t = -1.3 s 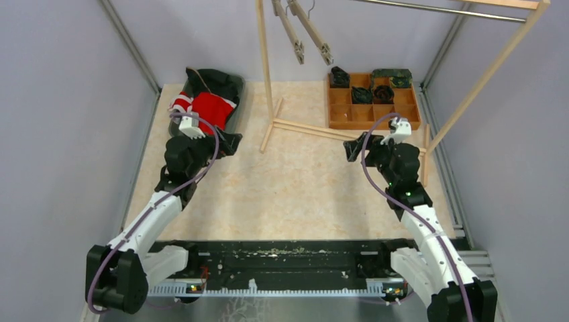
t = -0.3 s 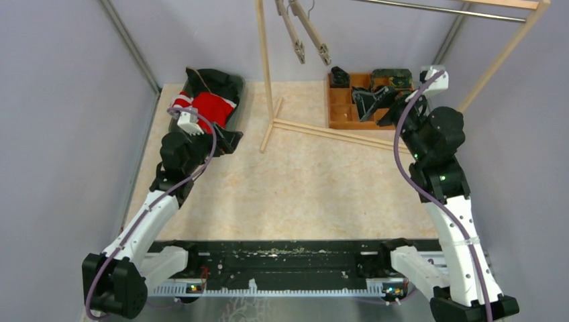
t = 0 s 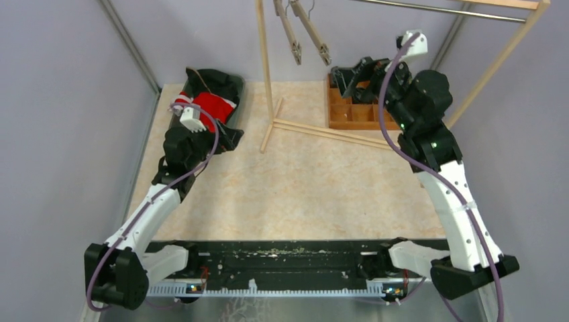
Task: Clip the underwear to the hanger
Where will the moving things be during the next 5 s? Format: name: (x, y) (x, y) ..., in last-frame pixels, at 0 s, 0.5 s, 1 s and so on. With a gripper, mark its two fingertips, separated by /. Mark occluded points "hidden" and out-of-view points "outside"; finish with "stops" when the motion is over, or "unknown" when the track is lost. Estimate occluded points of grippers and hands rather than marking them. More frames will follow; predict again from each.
robot's right gripper: (334, 68)/(362, 63) (306, 49)/(338, 39) (299, 55)/(331, 44) (306, 52)/(339, 42) (311, 57)/(342, 47) (319, 57)/(352, 48) (333, 53)/(365, 45) (327, 54)/(355, 45) (323, 46)/(342, 40) (331, 40)/(333, 39) (333, 45)/(337, 44)

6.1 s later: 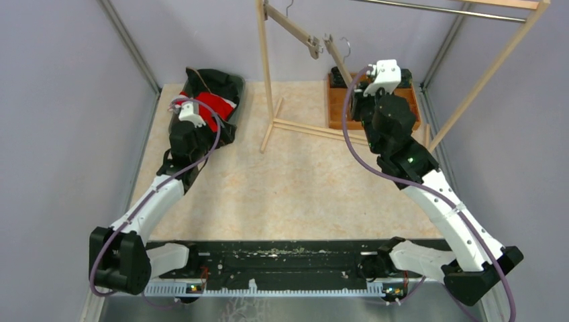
red underwear with white trim: (204, 111) (204, 111) (204, 111) (204, 111) (210, 103) (238, 115) (268, 146) (275, 157) stops
beige clip hanger: (343, 70) (342, 97) (341, 119) (337, 122) (336, 123) (339, 128) (346, 134) (351, 134) stops
robot's left gripper: (214, 132)/(234, 126) (205, 117)/(223, 109) (194, 121)/(209, 112) (204, 114)/(204, 114) (208, 84)/(208, 84) (236, 86)/(236, 86) (258, 129)/(258, 129) (281, 144)/(281, 144) (276, 145)/(279, 145) (256, 140)/(266, 138) (238, 131)/(258, 127)
robot's right gripper: (356, 89)/(360, 88) (361, 125)/(365, 125) (353, 137)/(357, 136) (350, 139)/(354, 139) (350, 139)/(353, 139) (352, 142)/(355, 141) (360, 151)/(363, 151) (364, 152)/(367, 152) stops

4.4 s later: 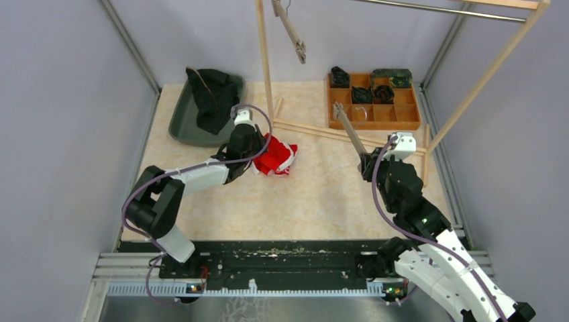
red underwear with white trim: (274, 157) (274, 157) (274, 157) (274, 157) (274, 156) (274, 152) (275, 148) (256, 151) (236, 153) (257, 169) (273, 171)
robot's left gripper: (263, 140)/(266, 139) (241, 136)/(260, 131) (265, 143)/(284, 149) (268, 168)/(286, 177) (268, 167)/(283, 175) (276, 167)/(276, 167) (274, 145)/(274, 145) (250, 114)/(250, 114) (233, 119)/(233, 119) (266, 128)/(266, 128) (253, 115)/(278, 111)

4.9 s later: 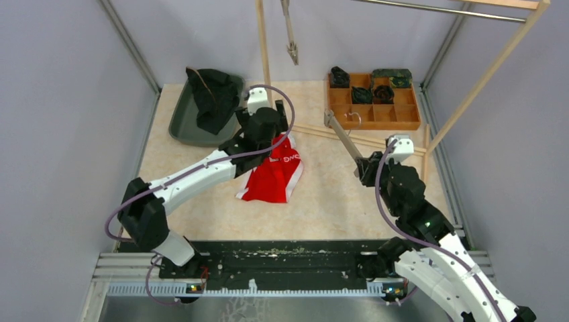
red underwear with white trim: (273, 171) (272, 171) (271, 170) (270, 170) (274, 169) (280, 167) (285, 166) (288, 167) (290, 168) (292, 168) (294, 171)
robot's left gripper: (254, 117)/(279, 113) (270, 150)/(288, 152) (278, 175)/(292, 176) (274, 173)/(285, 174) (278, 172)/(278, 172) (293, 177)/(293, 177) (302, 179)/(302, 179) (308, 181)/(308, 181) (312, 174)/(312, 174) (315, 171)/(315, 171) (304, 165)/(323, 171)

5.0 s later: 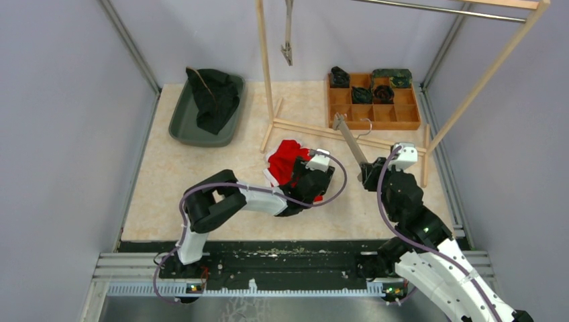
beige clip hanger: (352, 144) (351, 144) (348, 147) (346, 147) (346, 148) (346, 149) (346, 149) (346, 149) (346, 149) (343, 154) (337, 154)
robot's left gripper: (303, 164)/(323, 171) (298, 150)/(323, 156) (286, 173)/(307, 181) (295, 177)/(313, 186) (295, 184)/(313, 190) (302, 182)/(315, 185) (302, 185)/(319, 190) (302, 182)/(319, 188) (310, 187)/(313, 188) (298, 194)/(298, 194) (295, 180)/(295, 180)
robot's right gripper: (365, 163)/(368, 163) (363, 163)/(366, 164) (361, 165)/(364, 165) (359, 166)/(363, 166) (359, 166)/(362, 166) (359, 167)/(362, 167) (359, 167)/(362, 167) (359, 167)/(362, 167) (359, 167)/(362, 167) (357, 170)/(361, 170) (351, 172)/(354, 172)

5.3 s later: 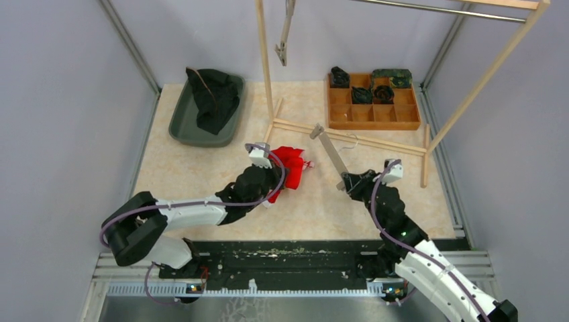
red underwear with white trim: (285, 173) (290, 173) (293, 169) (293, 164) (295, 161) (295, 158) (296, 160) (296, 167) stops
beige clip hanger: (333, 153) (330, 141) (323, 135) (310, 131) (304, 124) (301, 118) (298, 115) (296, 117) (302, 116) (307, 114) (311, 113)
robot's left gripper: (289, 169)/(289, 169) (293, 160)/(293, 160) (293, 155)/(293, 155) (292, 150)/(292, 150) (295, 142)/(295, 142) (295, 138)/(295, 138) (297, 140)/(297, 140) (298, 150)/(298, 150) (299, 158)/(299, 158) (297, 153)/(297, 153) (295, 145)/(295, 145)
robot's right gripper: (346, 173)/(348, 174) (344, 165)/(345, 166) (336, 161)/(337, 161) (325, 158)/(326, 158) (319, 149)/(320, 149) (317, 146)/(319, 146) (314, 141)/(315, 141) (313, 143)/(314, 143) (312, 144)/(314, 144) (323, 140)/(324, 140) (325, 139)/(326, 140)

